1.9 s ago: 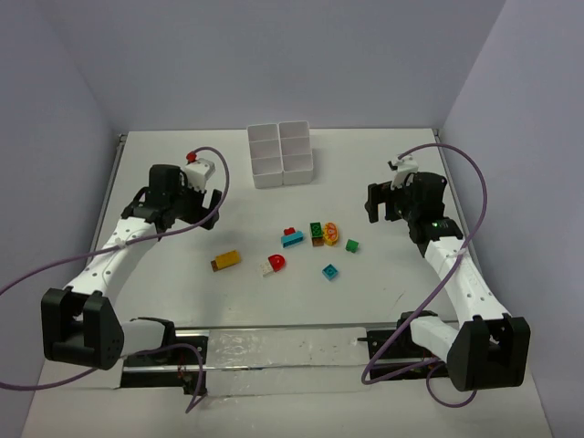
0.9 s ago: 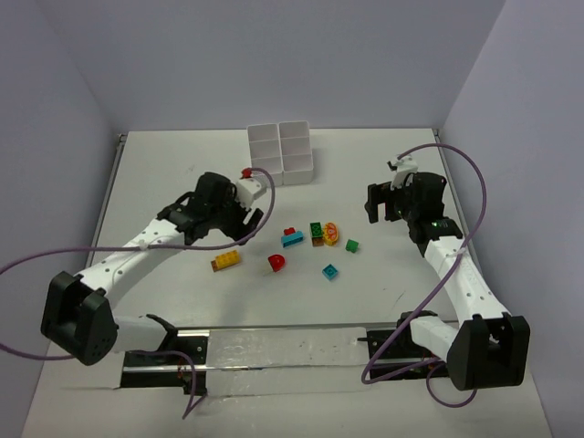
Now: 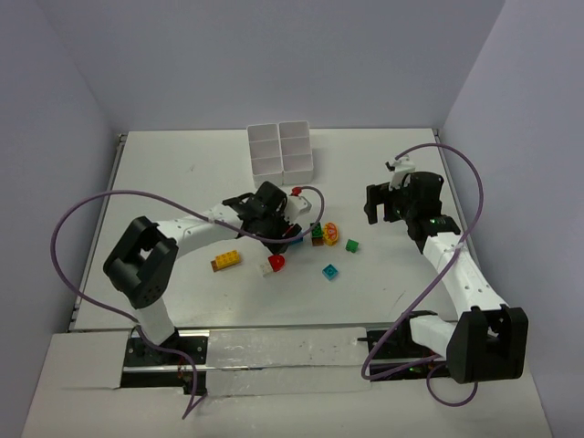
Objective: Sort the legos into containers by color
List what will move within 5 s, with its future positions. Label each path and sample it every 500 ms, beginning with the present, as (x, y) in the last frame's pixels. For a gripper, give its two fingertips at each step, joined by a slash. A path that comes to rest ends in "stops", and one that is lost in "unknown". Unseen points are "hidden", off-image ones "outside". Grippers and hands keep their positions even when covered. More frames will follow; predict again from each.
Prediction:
robot's left gripper: (273, 237)/(285, 251) (282, 235)/(292, 248) (284, 238)/(291, 247) (286, 240)/(290, 246) (286, 240)/(287, 248) (285, 260)/(284, 269) (285, 260)/(284, 268) (289, 257)/(288, 266) stops
robot's right gripper: (365, 207)/(393, 200) (365, 208)/(394, 200) (365, 208)/(394, 200) (365, 208)/(393, 200) (346, 203)/(369, 195) (317, 222)/(331, 217) (299, 250)/(307, 241) (297, 260)/(303, 254) (297, 257)/(300, 255) (297, 257)/(299, 255) (300, 249)/(302, 248)

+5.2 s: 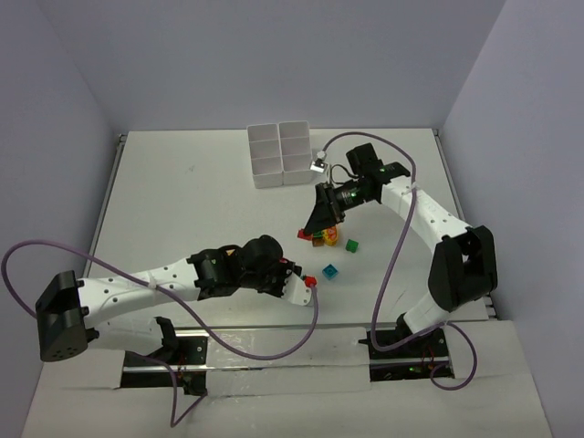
long teal brick: hidden hidden (241, 166) (231, 158) (232, 157) (232, 157) (232, 156) (235, 147) (244, 122) (252, 126) hidden
small red brick: (304, 235) (303, 172) (300, 115) hidden hidden hidden hidden hidden hidden hidden hidden
robot's left gripper: (293, 273)/(291, 282) (270, 233)/(273, 240) (232, 175)/(238, 179) (226, 168)/(232, 171) (226, 168)/(232, 170) (226, 167)/(232, 170) (226, 167)/(233, 169) (226, 157)/(232, 161) (236, 127)/(241, 132) (244, 127)/(247, 133) (252, 127)/(255, 134)
robot's right gripper: (303, 233)/(305, 232) (316, 155)/(324, 152) (298, 119)/(309, 116) (296, 121)/(306, 118) (292, 124)/(302, 122) (290, 124)/(300, 122) (285, 129)/(303, 124) (279, 133)/(305, 128) (337, 108)/(367, 106) (348, 151)/(376, 151) (348, 151)/(375, 151)

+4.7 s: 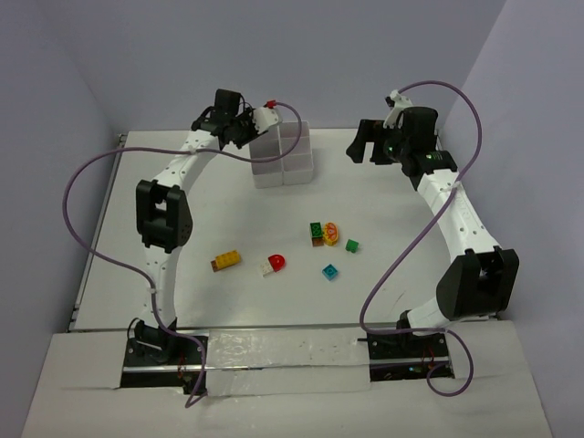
robot's left gripper: (250, 132)/(252, 138) (255, 125)/(258, 132) (253, 121)/(257, 130) (257, 119)/(262, 130) (260, 135)/(274, 150) (279, 234)/(290, 251) (324, 256)/(331, 277) (328, 261)/(339, 284) (328, 271)/(332, 280) (294, 176)/(302, 182) (263, 123)/(273, 125)
robot's right gripper: (348, 151)/(375, 150) (348, 151)/(375, 151) (347, 151)/(374, 151) (346, 151)/(372, 152) (359, 162)/(386, 162) (366, 176)/(394, 177) (388, 184)/(415, 189) (394, 185)/(421, 192) (393, 185)/(420, 192) (390, 183)/(416, 189) (370, 186)/(396, 188)

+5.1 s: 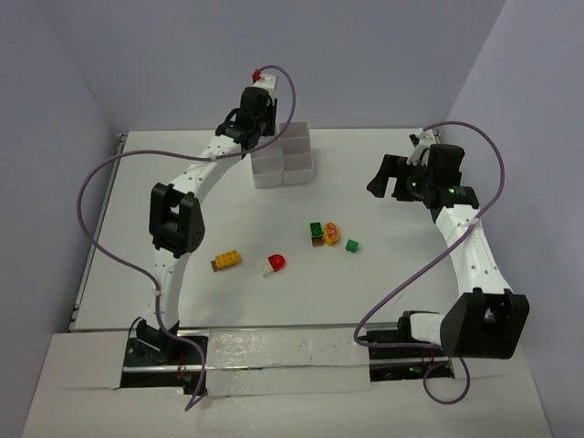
robot's left gripper: (261, 121)/(271, 123) (258, 122)/(267, 123) (257, 123)/(270, 124) (252, 120)/(276, 122) (225, 117)/(248, 126) (226, 139)/(244, 146) (224, 140)/(241, 145) (222, 140)/(240, 146) (221, 142)/(239, 147) (216, 139)/(236, 143) (208, 131)/(230, 134)
robot's right gripper: (368, 186)/(395, 189) (364, 188)/(391, 190) (364, 188)/(391, 190) (352, 193)/(378, 191) (298, 240)/(304, 214) (286, 272)/(278, 246) (284, 277)/(274, 252) (280, 275)/(270, 251) (279, 272)/(273, 259) (276, 242)/(276, 227) (289, 127)/(304, 122)

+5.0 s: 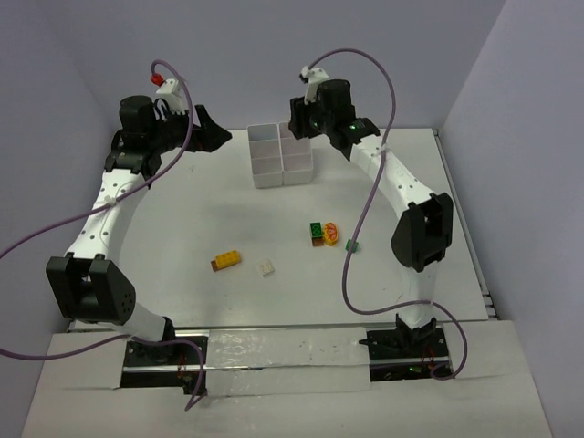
robot's left gripper: (208, 131)/(230, 134) (206, 130)/(229, 132) (205, 130)/(228, 132) (206, 132)/(229, 133) (206, 132)/(229, 134) (206, 132)/(229, 134) (206, 135)/(229, 136) (208, 140)/(229, 144) (211, 151)/(232, 156) (216, 154)/(238, 160) (217, 154)/(239, 160)
robot's right gripper: (289, 127)/(304, 122) (287, 121)/(303, 120) (287, 118)/(303, 117) (287, 122)/(302, 121) (286, 127)/(302, 125) (281, 125)/(306, 124) (277, 129)/(304, 125) (313, 146)/(338, 133) (347, 246)/(361, 227) (351, 258)/(362, 240) (350, 243)/(354, 238)

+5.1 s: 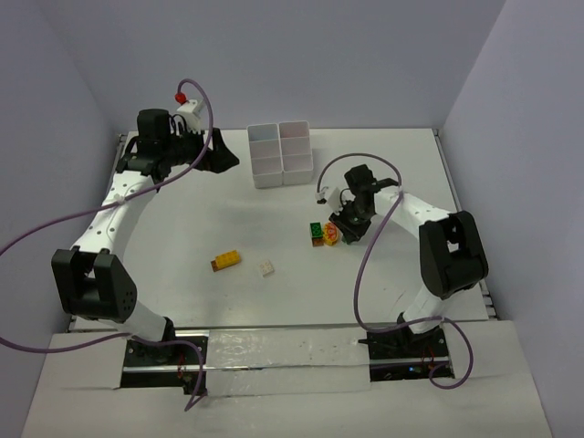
small green brick: (348, 238) (330, 168) (311, 143) hidden hidden hidden hidden hidden hidden hidden hidden
robot's right gripper: (348, 241)/(351, 235) (333, 180)/(338, 175) (308, 137)/(314, 134) (298, 141)/(304, 137) (297, 146)/(302, 143) (292, 150)/(306, 141) (300, 171)/(314, 163) (304, 209)/(324, 204) (300, 225)/(318, 221) (299, 226)/(319, 222) (298, 217)/(317, 212)

